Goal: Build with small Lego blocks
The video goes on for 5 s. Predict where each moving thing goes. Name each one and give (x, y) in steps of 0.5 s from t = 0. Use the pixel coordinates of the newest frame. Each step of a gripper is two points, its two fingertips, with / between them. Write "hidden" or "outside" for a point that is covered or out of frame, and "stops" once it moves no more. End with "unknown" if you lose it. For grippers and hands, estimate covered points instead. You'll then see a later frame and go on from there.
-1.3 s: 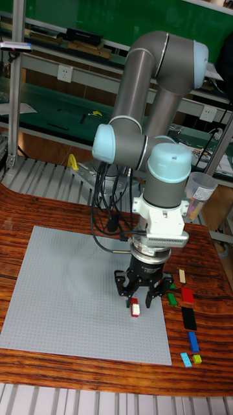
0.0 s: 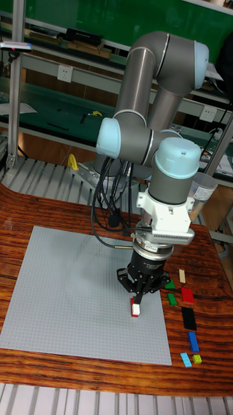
black two-finger gripper: (136, 303)/(138, 303) (136, 305)/(138, 305) (136, 307)/(139, 307) (136, 309)/(139, 310) (136, 310)/(139, 311) (137, 307)/(139, 307) (137, 302)/(140, 302) (136, 299)/(139, 299) (130, 300)/(132, 300) (120, 297)/(122, 297) (105, 292)/(108, 293)

